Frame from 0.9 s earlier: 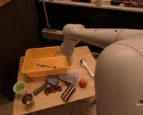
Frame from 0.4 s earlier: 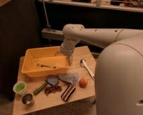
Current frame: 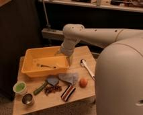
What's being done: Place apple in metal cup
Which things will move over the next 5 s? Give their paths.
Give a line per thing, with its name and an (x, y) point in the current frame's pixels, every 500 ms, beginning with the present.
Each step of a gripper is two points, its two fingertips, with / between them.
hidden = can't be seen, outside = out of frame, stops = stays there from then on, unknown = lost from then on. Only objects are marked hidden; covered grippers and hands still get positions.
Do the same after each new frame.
red apple: (83, 83) (83, 83) (83, 83) (83, 83) (83, 83) (83, 83) (83, 83) (81, 81) (80, 80) (77, 73) (66, 67)
robot's right gripper: (56, 56)/(69, 65) (56, 56)/(69, 65) (57, 56)/(70, 65) (67, 60)/(80, 70) (73, 69)/(86, 79) (81, 73)/(93, 85) (79, 74)/(89, 85) (75, 76)/(83, 84) (77, 80)/(81, 83) (76, 76)/(79, 79) (67, 66)/(71, 69)

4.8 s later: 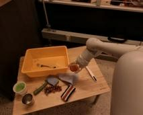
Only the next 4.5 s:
red apple: (74, 68) (54, 67) (33, 66) (30, 69) (27, 74) (23, 88) (22, 94) (24, 98) stops
robot's right gripper: (73, 70)/(76, 73) (54, 62)/(58, 65) (33, 69)/(39, 71) (28, 75)/(34, 77) (27, 77)/(33, 78) (22, 91)/(28, 93) (21, 98)/(27, 99) (23, 102)/(29, 104) (18, 100)/(32, 104) (14, 98)/(34, 103)

